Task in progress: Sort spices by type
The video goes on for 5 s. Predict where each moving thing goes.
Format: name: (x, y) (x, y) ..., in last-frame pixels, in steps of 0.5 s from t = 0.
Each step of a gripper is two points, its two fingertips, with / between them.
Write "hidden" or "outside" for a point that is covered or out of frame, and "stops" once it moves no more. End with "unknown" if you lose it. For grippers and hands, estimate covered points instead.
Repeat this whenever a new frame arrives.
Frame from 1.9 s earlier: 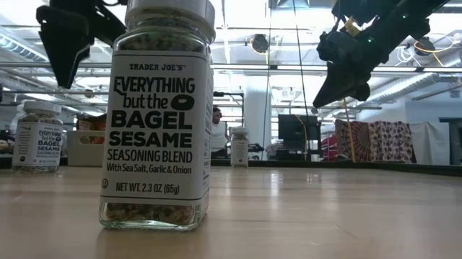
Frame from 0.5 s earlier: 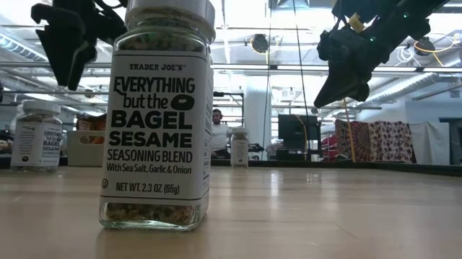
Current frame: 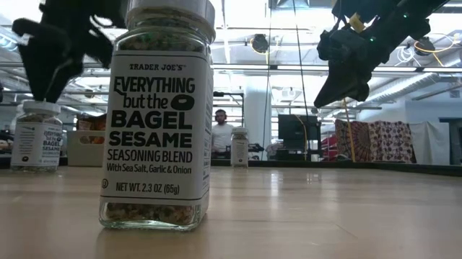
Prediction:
bagel seasoning jar with white lid: (37, 137) (37, 137) (38, 137) (62, 120) (43, 71) (14, 14) hidden hidden hidden hidden hidden
robot's left gripper: (49, 105)/(37, 102) (44, 121)/(28, 119) (42, 121)/(31, 119) (56, 112)/(45, 109) (70, 49)/(58, 26) outside outside outside outside outside outside

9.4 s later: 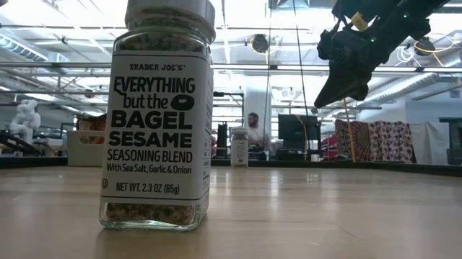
robot's left gripper: outside outside outside outside outside (80, 37)/(30, 1) (225, 65)/(224, 59) (234, 93)/(241, 87) (237, 118)/(250, 112) (238, 119)/(251, 116) (237, 137)/(250, 136)
robot's right gripper: (316, 105)/(316, 105) (316, 105)/(316, 105) (316, 105)/(316, 105) (316, 105)/(316, 105) (316, 105)/(316, 105) (316, 104)/(316, 104) (291, 75)/(291, 75) (288, 79)/(288, 79) (291, 85)/(291, 85) (289, 97)/(289, 97) (286, 96)/(286, 96)

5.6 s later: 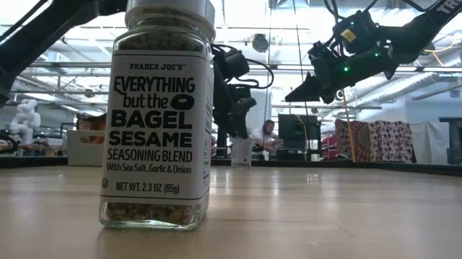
bagel seasoning jar with white lid: (242, 147) (250, 148) (250, 148) (250, 148) (250, 148) (250, 148) (249, 140) (247, 126) hidden (120, 1) hidden
robot's left gripper: (238, 138)/(245, 138) (244, 123)/(245, 122) (239, 123)/(247, 121) (242, 120)/(258, 117) (245, 132)/(264, 132) (247, 139)/(266, 140) (251, 139)/(263, 139) (249, 117)/(258, 115) (217, 45)/(222, 36) outside outside

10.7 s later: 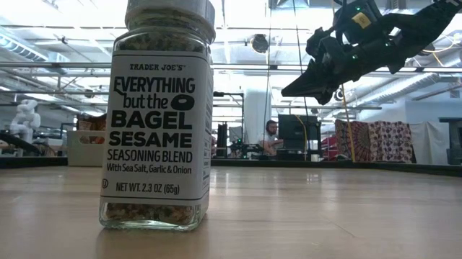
bagel seasoning jar with white lid: (160, 115) (160, 115) (160, 115) (160, 115) (160, 115) (160, 115) (160, 115) (160, 115) (164, 115) (149, 112) (139, 109)
robot's left gripper: outside outside outside outside outside outside (194, 27)/outside (212, 37)/outside (215, 67)/(143, 14) (209, 61)/(153, 18) outside

